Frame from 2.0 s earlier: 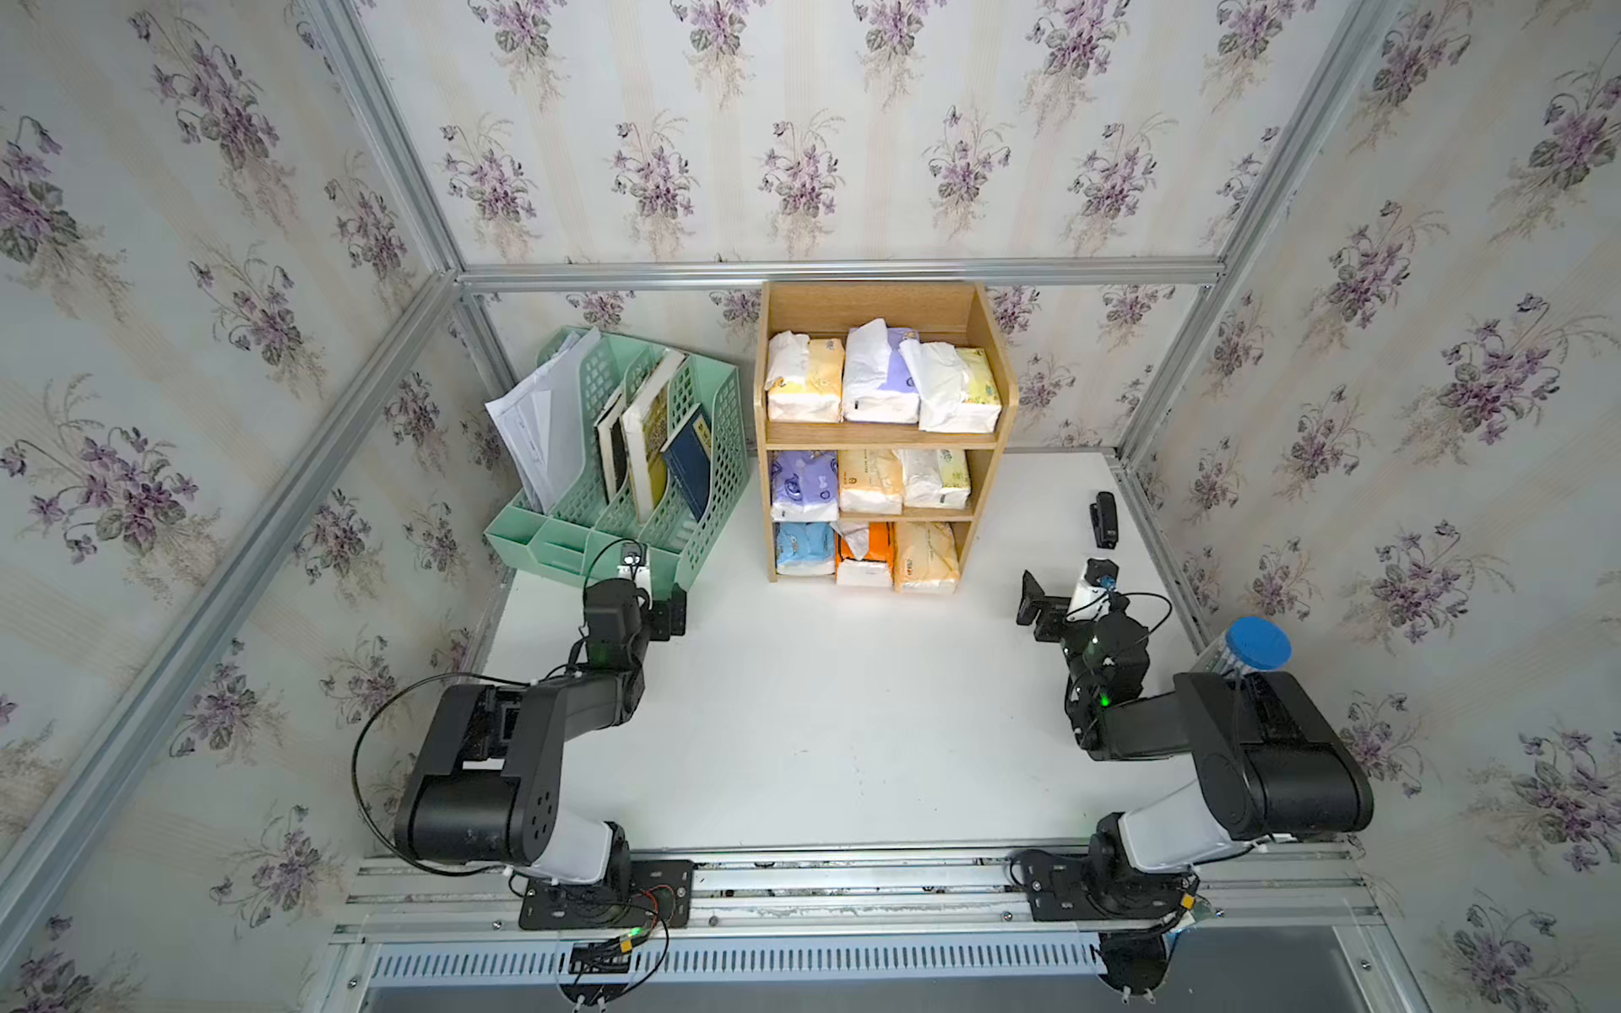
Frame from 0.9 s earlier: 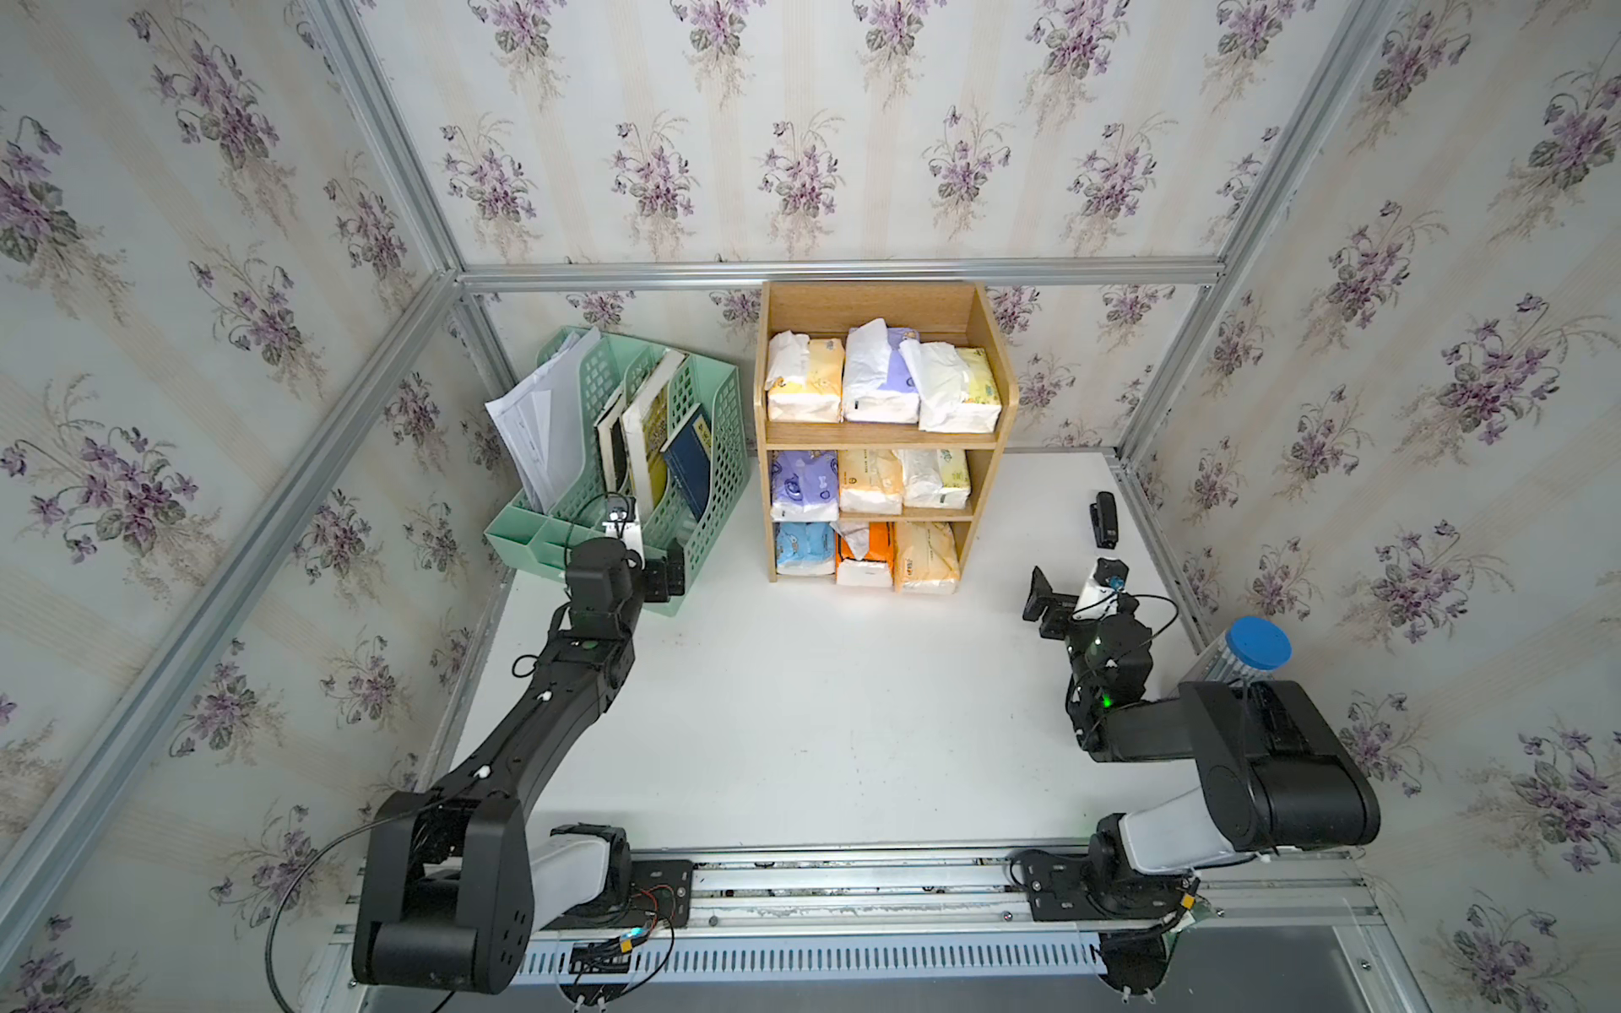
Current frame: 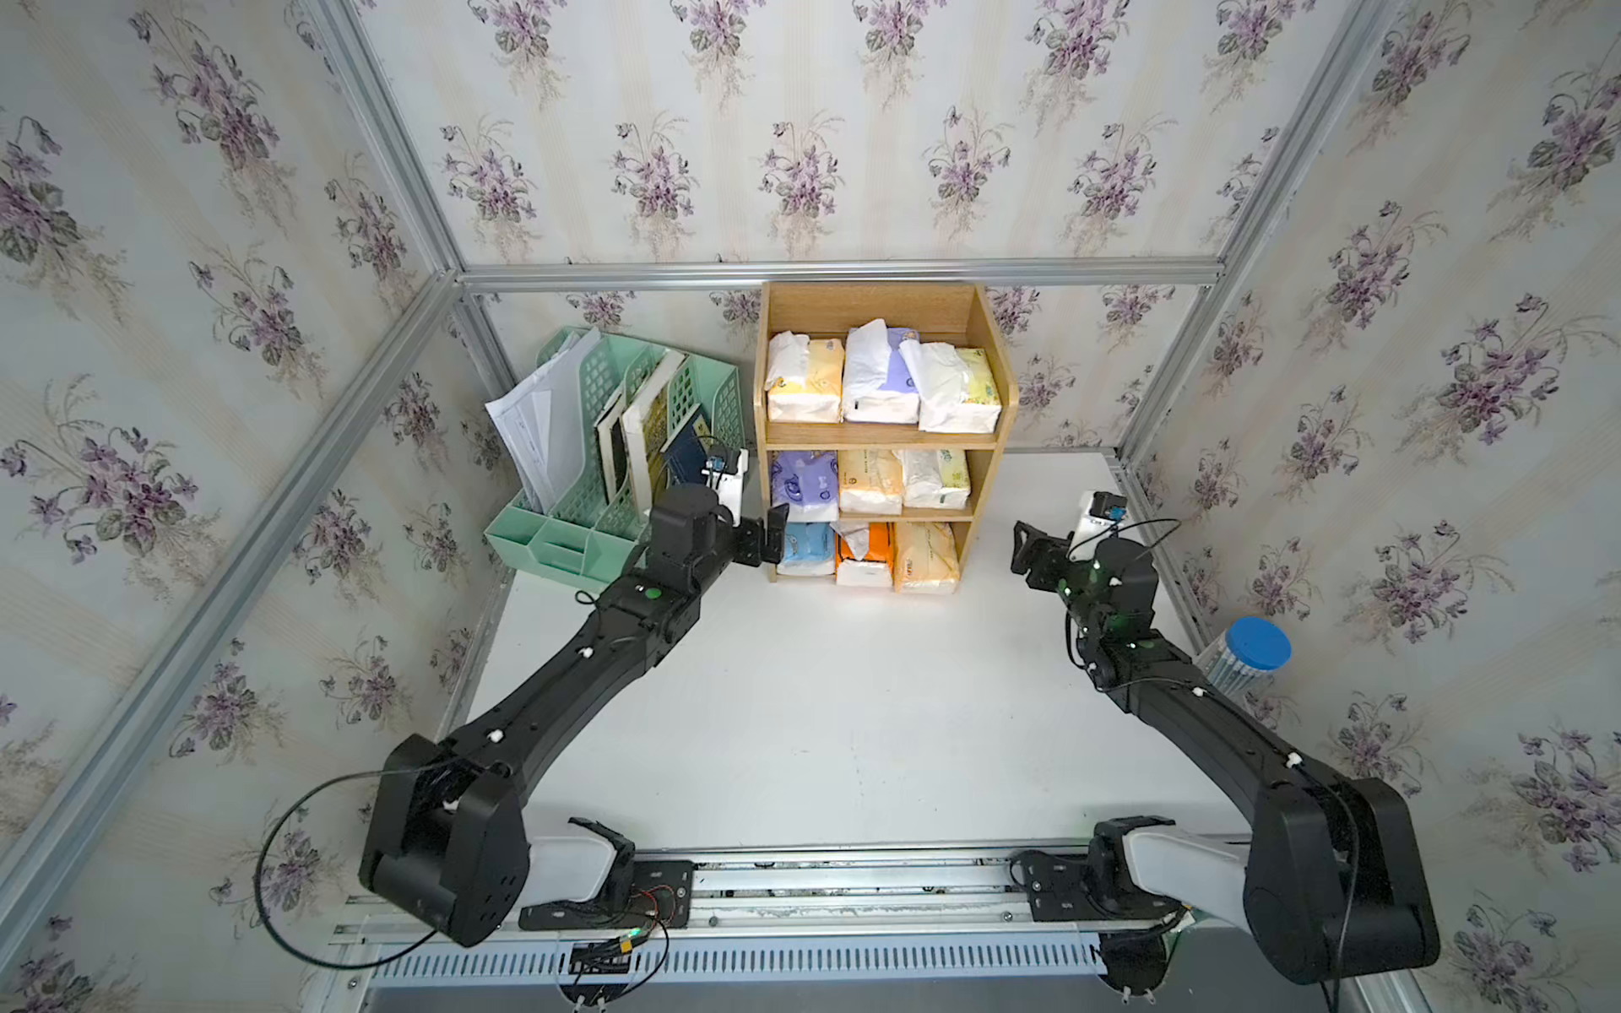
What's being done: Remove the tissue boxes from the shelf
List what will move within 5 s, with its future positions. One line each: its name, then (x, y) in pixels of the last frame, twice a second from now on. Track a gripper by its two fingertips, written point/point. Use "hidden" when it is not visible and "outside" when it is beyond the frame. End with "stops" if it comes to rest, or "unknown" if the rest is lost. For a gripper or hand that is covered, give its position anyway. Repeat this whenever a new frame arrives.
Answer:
open pale orange tissue pack: (805, 377) (803, 370) (813, 382) (833, 400) (833, 400) (831, 398) (828, 396) (837, 410) (842, 423) (846, 434) (846, 439)
open purple tissue pack: (881, 372) (876, 367) (889, 375) (907, 385) (907, 385) (904, 385) (901, 380) (907, 391) (908, 398) (912, 409) (915, 414)
purple tissue pack: (803, 484) (803, 476) (813, 489) (841, 509) stops
blue tissue pack: (805, 550) (800, 542) (813, 555) (838, 572) stops
bright orange tissue pack: (864, 555) (859, 550) (874, 557) (894, 567) stops
robot's left gripper: (722, 493)/(785, 506) (759, 462)/(816, 472) (773, 485)/(813, 496) (783, 521)/(834, 542) (761, 535)/(821, 559) (763, 537)/(823, 561) (760, 542)/(821, 566) (754, 537)/(818, 556) (780, 526)/(838, 539) (795, 484)/(852, 482) (817, 470)/(870, 463)
robot's right gripper: (1016, 525)/(1066, 535) (934, 513)/(982, 510) (953, 511)/(989, 508) (970, 471)/(1000, 473) (871, 446)/(902, 450) (839, 414)/(875, 426) (840, 412)/(854, 418) (868, 434)/(871, 435) (877, 447)/(882, 447) (878, 465)/(883, 464) (875, 474)/(879, 473)

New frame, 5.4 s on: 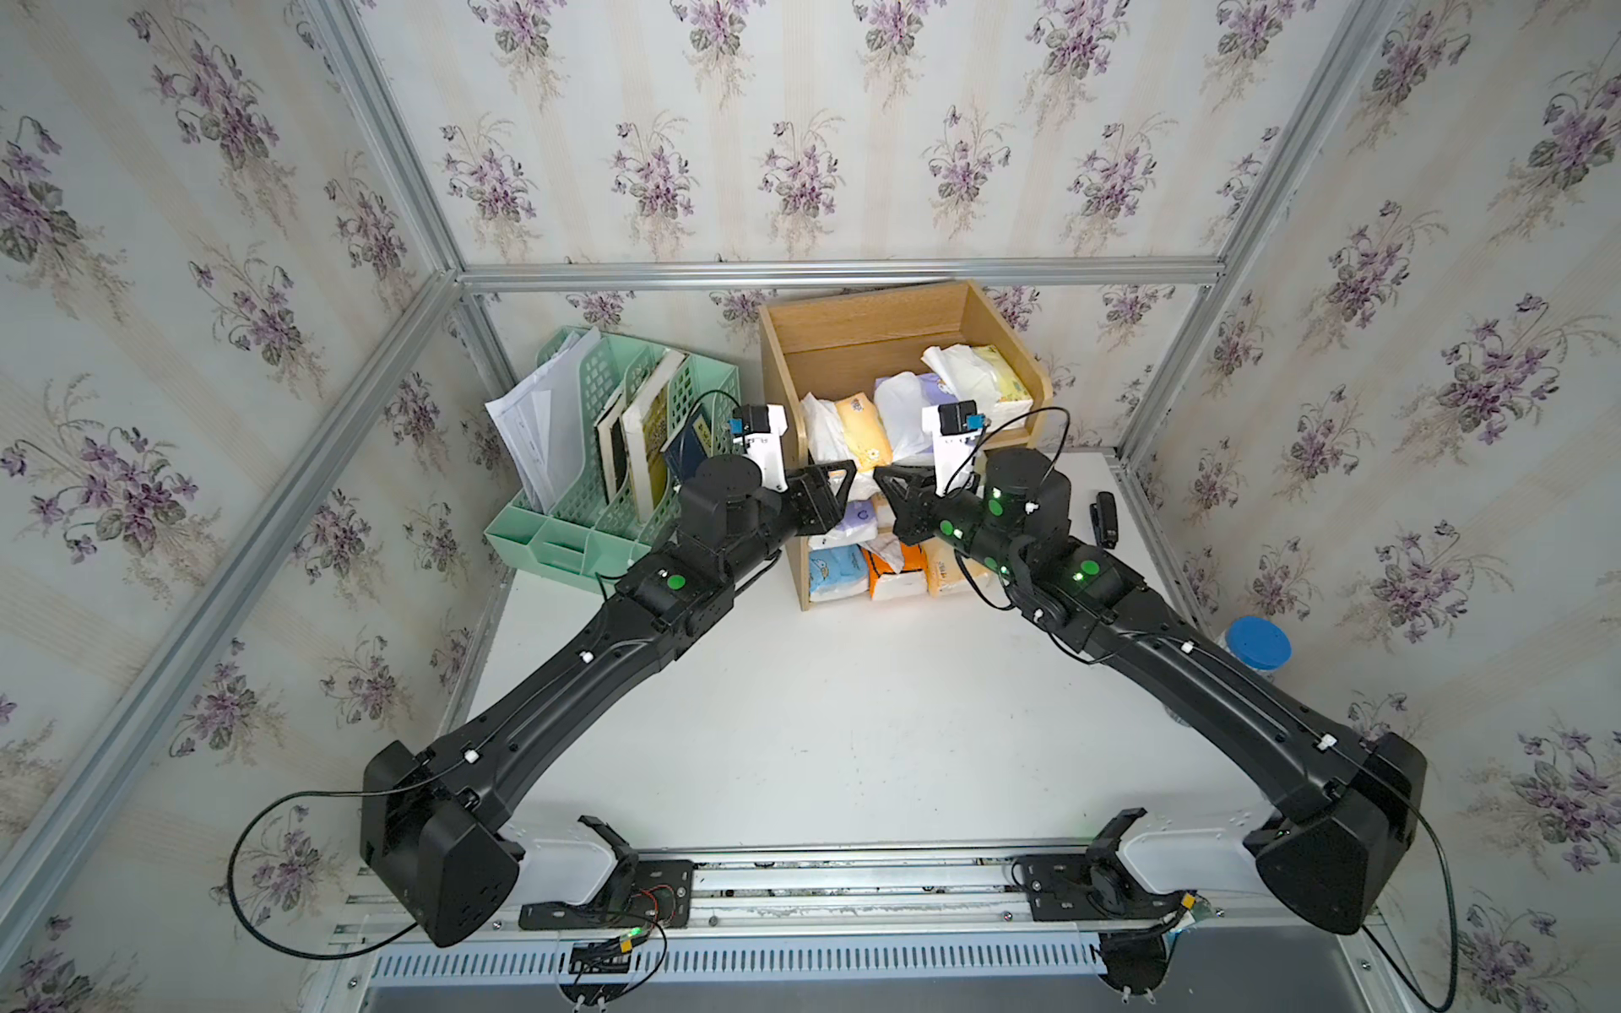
open pale orange tissue pack: (846, 443) (848, 439) (848, 430) (823, 456) (782, 496) (742, 652) (730, 695) stops
open yellow tissue pack: (980, 387) (980, 387) (962, 369) stops
robot's left gripper: (825, 471)/(855, 466) (834, 465)/(844, 464) (831, 451)/(840, 450) (817, 442)/(829, 442) (754, 515)/(767, 517) (722, 674)/(732, 674) (684, 702)/(740, 700) (685, 686)/(746, 684) (699, 666)/(761, 669) (707, 644)/(770, 650) (744, 574)/(806, 585)
robot's right gripper: (873, 473)/(878, 472) (855, 466)/(889, 457) (907, 415)/(948, 413) (899, 408)/(935, 407) (898, 400)/(933, 402) (903, 406)/(939, 408) (909, 396)/(950, 396) (908, 403)/(956, 406) (934, 514)/(979, 515) (918, 583)/(958, 584) (927, 431)/(984, 439)

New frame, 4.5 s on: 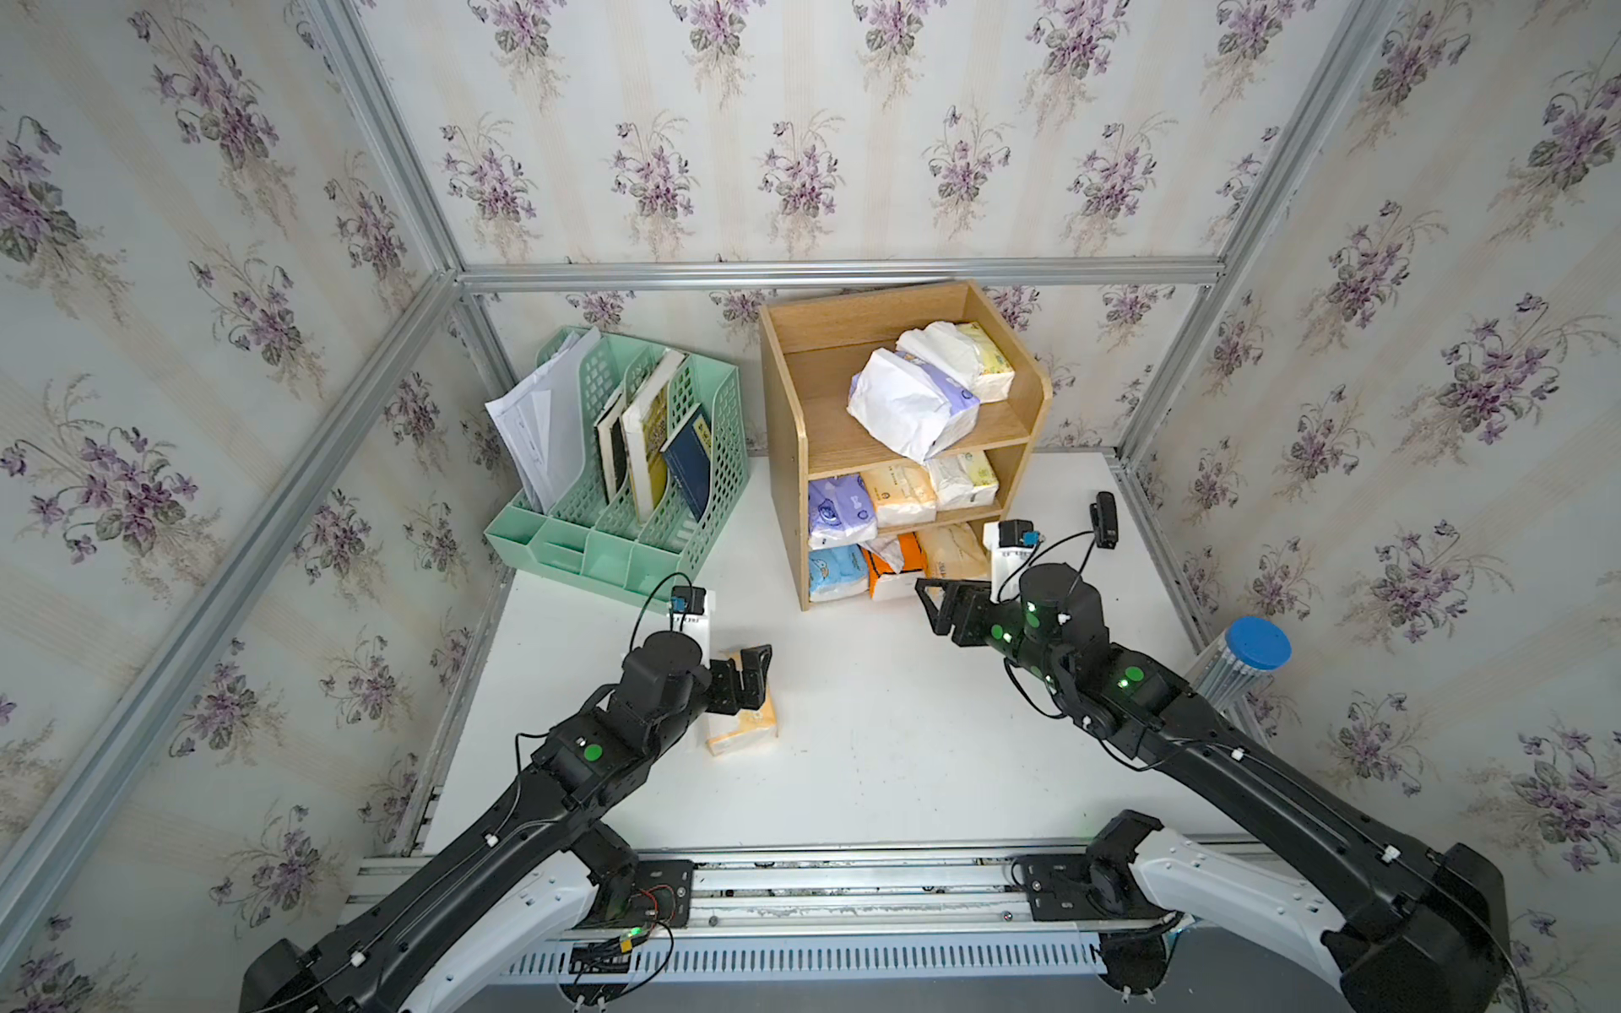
open purple tissue pack: (912, 403) (912, 403) (909, 403) (897, 403) (887, 405) (884, 410) (880, 431) (885, 551) (888, 655) (877, 691) (871, 699)
robot's left gripper: (707, 644)/(770, 650) (744, 574)/(806, 585) (777, 555)/(836, 565) (749, 545)/(809, 550) (749, 550)/(808, 555) (749, 547)/(808, 552) (724, 556)/(786, 561) (700, 602)/(763, 608) (700, 662)/(759, 661) (692, 673)/(752, 668) (688, 669)/(750, 666)
robot's right gripper: (918, 583)/(958, 584) (927, 431)/(984, 439) (941, 416)/(989, 426) (916, 425)/(957, 430) (910, 411)/(952, 414) (922, 417)/(928, 417) (926, 423)/(933, 422) (930, 551)/(936, 550) (927, 671)/(932, 672) (904, 673)/(928, 679) (909, 671)/(925, 671)

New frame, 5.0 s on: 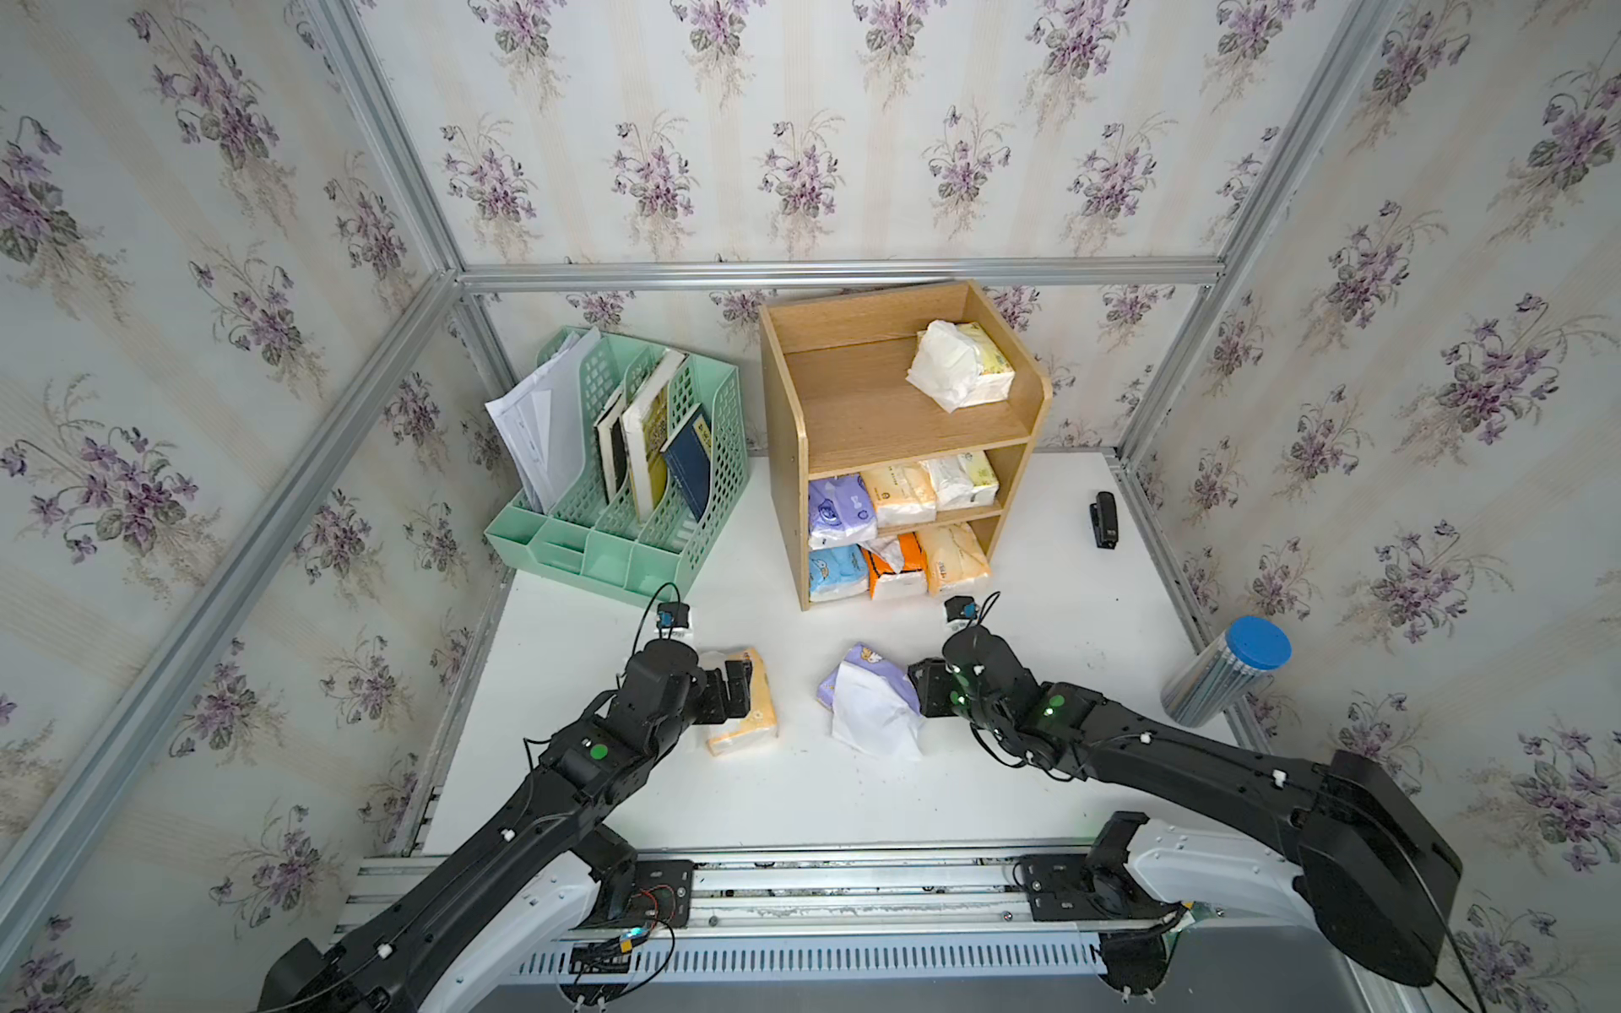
open purple tissue pack: (871, 699) (843, 712) (843, 712) (829, 716) stops
open yellow tissue pack: (960, 365) (960, 365) (960, 365) (960, 365) (960, 365) (960, 365) (960, 365) (959, 364) (952, 359) (941, 360) (892, 386)
robot's left gripper: (688, 669)/(750, 666) (691, 660)/(753, 659) (676, 649)/(736, 640) (706, 660)/(762, 654) (709, 655)/(765, 653) (718, 555)/(778, 562) (772, 529)/(827, 539) (790, 533)/(843, 544) (797, 543)/(848, 555) stops
robot's right gripper: (909, 671)/(925, 671) (881, 701)/(894, 702) (895, 699)/(908, 701) (869, 723)/(880, 724) (863, 691)/(875, 691) (929, 535)/(962, 538) (939, 405)/(987, 422) (956, 374)/(1005, 399) (940, 368)/(981, 387) (951, 370)/(956, 372) (916, 404)/(919, 405)

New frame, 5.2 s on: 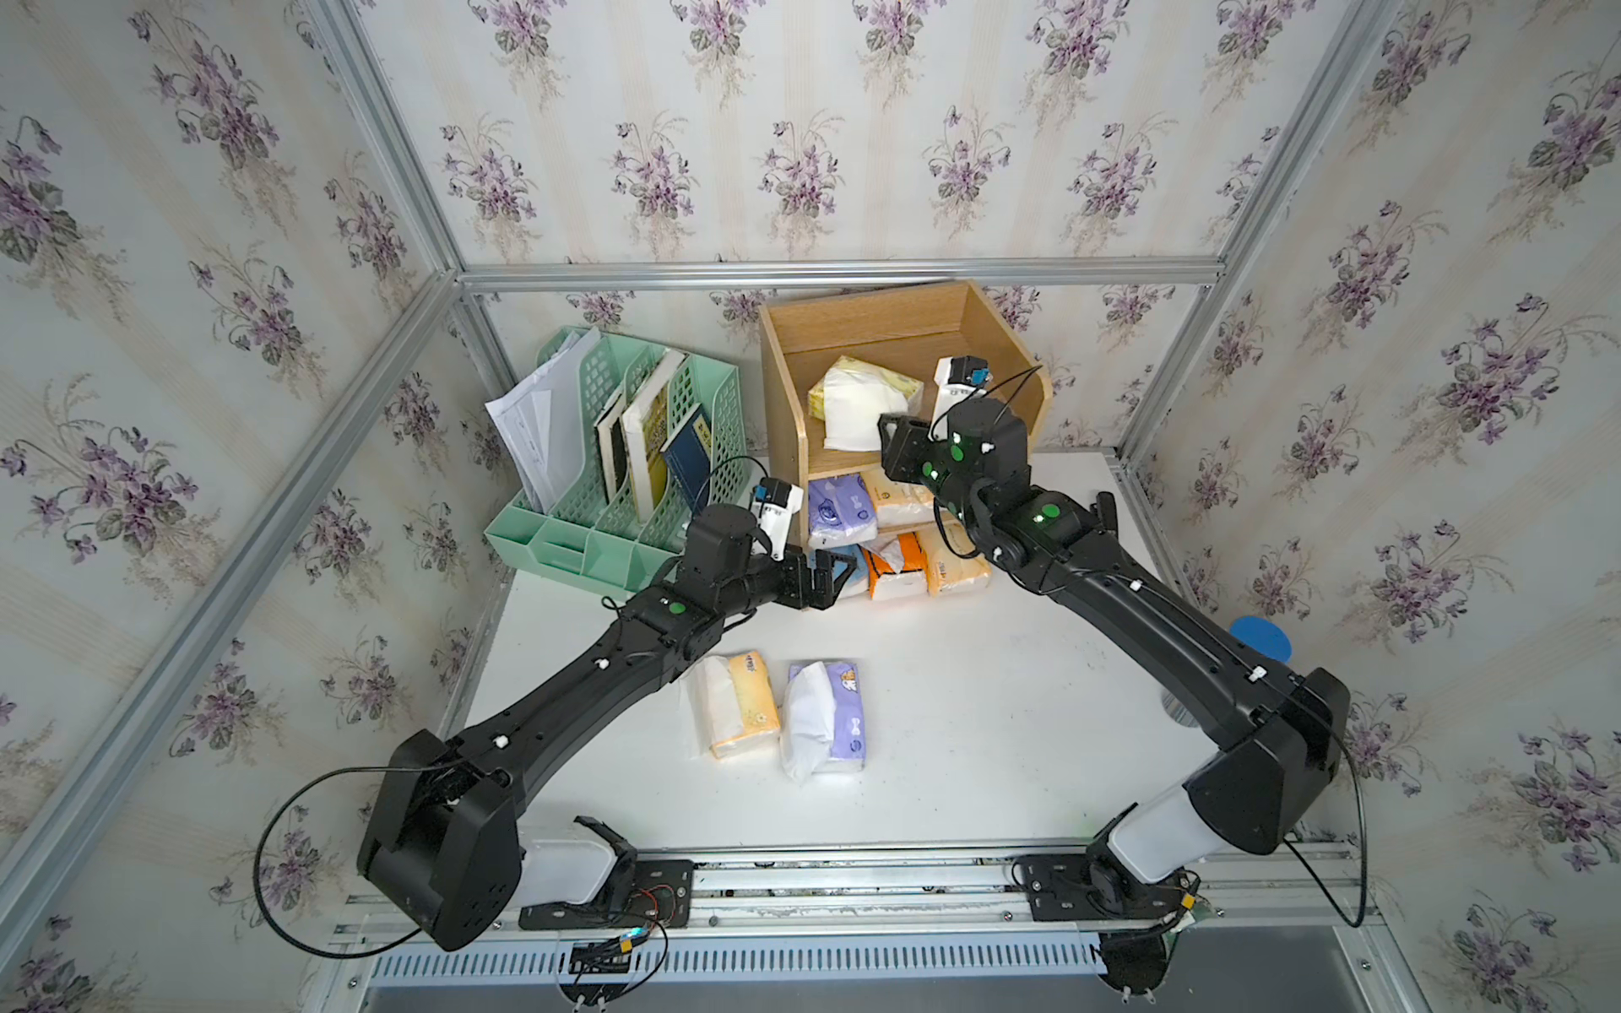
open yellow tissue pack: (864, 403) (864, 403) (864, 403) (862, 403) (851, 409) (851, 415) (851, 415) (847, 413) (878, 428) (916, 510) (935, 676)
robot's left gripper: (803, 551)/(855, 563) (798, 552)/(851, 564) (796, 555)/(849, 566) (797, 556)/(851, 568) (798, 557)/(851, 568) (801, 557)/(854, 569) (807, 558)/(861, 572) (807, 558)/(862, 573) (786, 555)/(844, 571) (729, 589)/(793, 600) (728, 635)/(792, 644)
robot's right gripper: (883, 418)/(911, 423) (933, 369)/(967, 380) (927, 361)/(961, 371) (902, 377)/(934, 384) (886, 391)/(909, 395) (884, 407)/(904, 410) (872, 411)/(898, 416) (863, 420)/(879, 422) (901, 411)/(906, 412) (977, 519)/(982, 519) (979, 673)/(983, 674)

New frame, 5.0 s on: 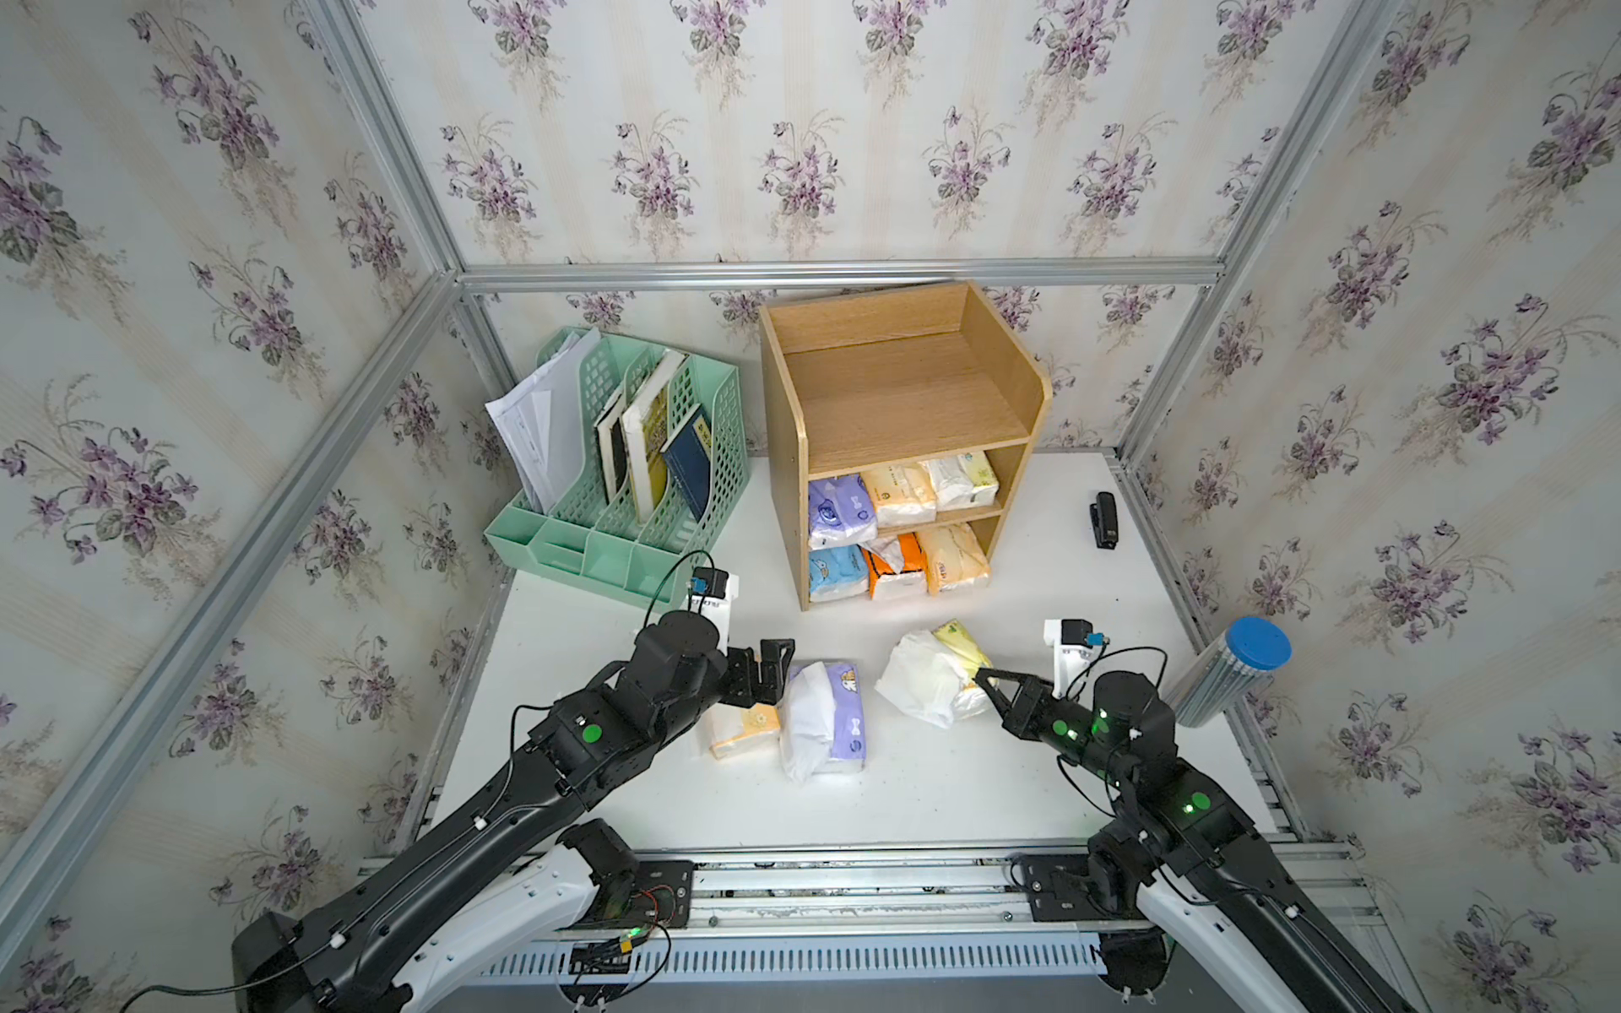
open yellow tissue pack: (935, 676) (924, 714) (927, 714) (913, 716) (888, 715) (864, 712) stops
robot's left gripper: (728, 635)/(792, 644) (694, 679)/(757, 683) (676, 676)/(742, 677) (682, 668)/(746, 665) (706, 662)/(767, 662) (727, 645)/(786, 649) (731, 567)/(793, 573) (751, 573)/(810, 580) (747, 595)/(804, 602) stops
robot's right gripper: (979, 673)/(983, 674) (956, 707)/(978, 715) (945, 696)/(975, 705) (928, 708)/(948, 716) (915, 707)/(932, 716) (876, 676)/(898, 681) (907, 565)/(928, 571) (878, 518)/(899, 527) (862, 512)/(881, 521) stops

